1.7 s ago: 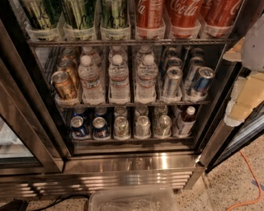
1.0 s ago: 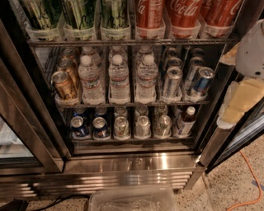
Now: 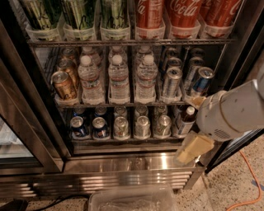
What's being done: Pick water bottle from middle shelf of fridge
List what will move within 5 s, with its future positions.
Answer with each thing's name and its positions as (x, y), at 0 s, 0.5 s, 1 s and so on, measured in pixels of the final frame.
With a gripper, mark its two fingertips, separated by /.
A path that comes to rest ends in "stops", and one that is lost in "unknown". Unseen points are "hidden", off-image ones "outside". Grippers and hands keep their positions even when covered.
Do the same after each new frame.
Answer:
robot gripper: (177, 163)/(189, 100) (173, 157)/(187, 96) (166, 157)/(185, 101) (155, 155)/(182, 105) (141, 143)/(178, 102) (130, 131)/(176, 98) (130, 126)/(179, 95) (130, 124)/(180, 94) (133, 113)/(172, 93) (131, 108)/(165, 91) (127, 105)/(163, 89)

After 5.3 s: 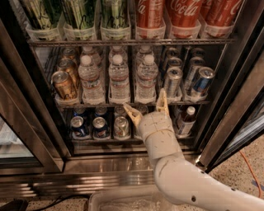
robot gripper: (124, 104)/(163, 89) (128, 99)/(159, 88) (133, 92)/(157, 86) (135, 88)/(159, 82) (134, 85)/(159, 80) (132, 82)/(158, 77) (131, 80)/(157, 76) (132, 80)/(157, 76) (134, 80)/(156, 77) (134, 80)/(156, 77) (135, 75)/(159, 74)

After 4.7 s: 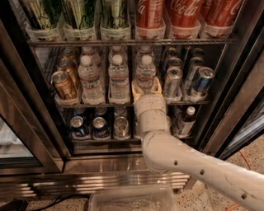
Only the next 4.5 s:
clear water bottle with white cap: (146, 80) (148, 75) (150, 71) (156, 74) (175, 78) (191, 82) (189, 83) (187, 103) (174, 112) (163, 114)
clear water bottle with white cap: (144, 68) (144, 69) (144, 71) (145, 76) (145, 80) (145, 83) stops
robot gripper: (134, 80)/(156, 77) (135, 73)/(160, 72) (136, 68)/(163, 68) (139, 75)/(170, 70) (158, 82)/(190, 74) (174, 88)/(207, 79) (172, 88)/(205, 80) (170, 108)/(202, 100) (158, 118)/(188, 107) (146, 122)/(177, 108)

